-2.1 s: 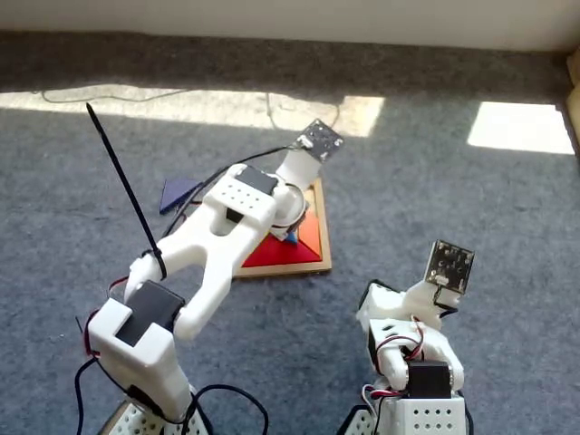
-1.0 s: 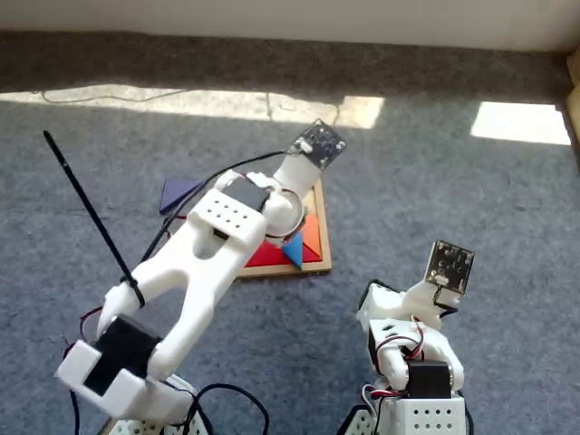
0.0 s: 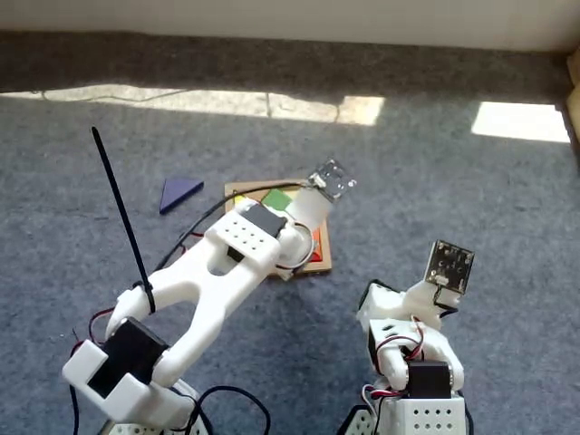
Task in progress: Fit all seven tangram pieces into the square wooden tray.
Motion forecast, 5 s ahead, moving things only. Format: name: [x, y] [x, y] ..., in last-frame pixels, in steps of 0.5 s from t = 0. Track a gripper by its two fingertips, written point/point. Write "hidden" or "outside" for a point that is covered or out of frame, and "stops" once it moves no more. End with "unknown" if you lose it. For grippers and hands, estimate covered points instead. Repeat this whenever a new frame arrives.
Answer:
left gripper: [285, 251]/[297, 260] [283, 238]/[295, 247] [284, 224]/[298, 235] [278, 219]/[294, 229] [244, 208]/[265, 217] [211, 197]/[236, 205] [172, 183]/[205, 198] [162, 177]/[198, 195] [158, 183]/[191, 204] [162, 187]/[189, 211] [178, 183]/[198, 205]

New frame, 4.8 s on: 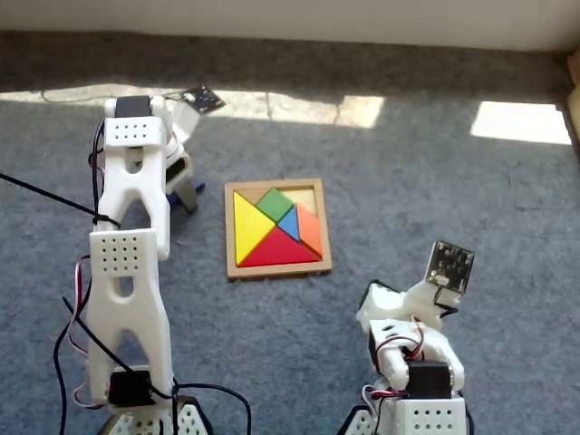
purple triangle: [180, 193] [201, 183] [223, 173] [265, 176] [290, 175] [291, 170] stops
left gripper: [171, 188]/[193, 212] [188, 176]/[206, 195] [205, 164]/[219, 178] [241, 167]/[253, 178] [257, 164]/[268, 175] [228, 177]/[239, 186] [174, 222]/[186, 228] [137, 266]/[150, 269] [131, 289]/[144, 291] [133, 295]/[145, 298] [133, 296]/[146, 299]
right gripper: [382, 295]/[395, 302] [382, 295]/[395, 302] [382, 295]/[395, 302] [382, 295]/[395, 302] [382, 295]/[395, 302] [386, 294]/[398, 301] [388, 294]/[401, 300] [388, 294]/[401, 300] [398, 294]/[411, 300] [380, 273]/[395, 276] [339, 240]/[356, 236]

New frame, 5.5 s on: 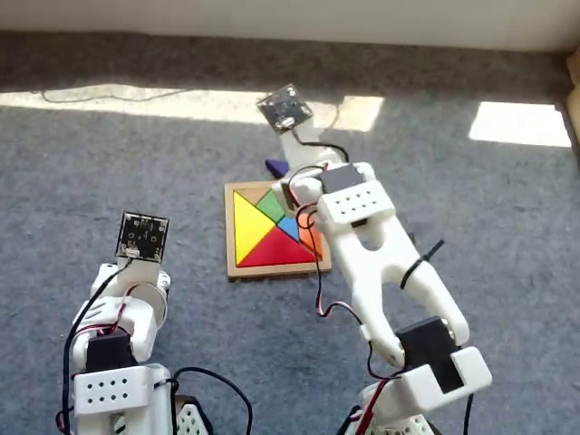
small blue triangle: [290, 224] [290, 224] [290, 224] [290, 225] [289, 232] [286, 242] stops
purple triangle: [290, 169] hidden hidden hidden hidden [315, 188] [322, 182] [318, 193] [314, 205] [310, 216] [307, 219]
square wooden tangram tray: [277, 228] [277, 228] [277, 228] [277, 229] [275, 234] [272, 241] stops
right gripper: [297, 206]/[318, 196] [277, 199]/[304, 184] [280, 195]/[306, 180] [285, 193]/[309, 179] [291, 191]/[314, 179] [299, 188]/[322, 177] [297, 171]/[326, 162] [297, 186]/[324, 176] [297, 201]/[322, 191] [296, 216]/[320, 205] [296, 221]/[319, 210]

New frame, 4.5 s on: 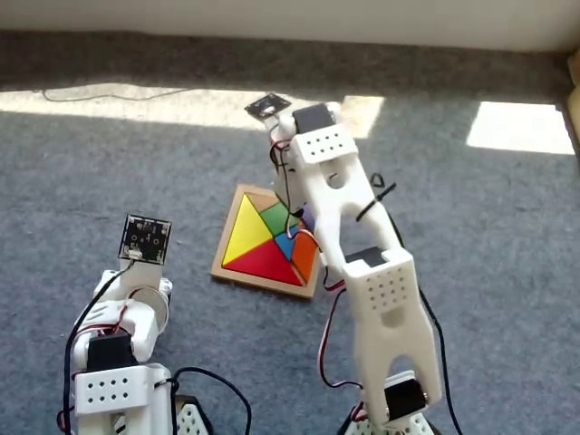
left gripper: [135, 300]/[148, 303] [135, 300]/[148, 303] [135, 300]/[148, 303] [132, 300]/[145, 303] [129, 301]/[142, 303] [129, 301]/[141, 304] [129, 301]/[141, 304] [129, 301]/[141, 304] [143, 299]/[156, 302] [153, 301]/[166, 305] [155, 301]/[168, 306]
right gripper: [296, 216]/[320, 205] [296, 221]/[319, 210] [291, 213]/[317, 203] [284, 183]/[311, 173] [285, 157]/[312, 147] [308, 176]/[333, 168] [344, 224]/[366, 217] [372, 272]/[390, 267] [385, 281]/[400, 280] [391, 313]/[405, 313] [392, 316]/[405, 316]

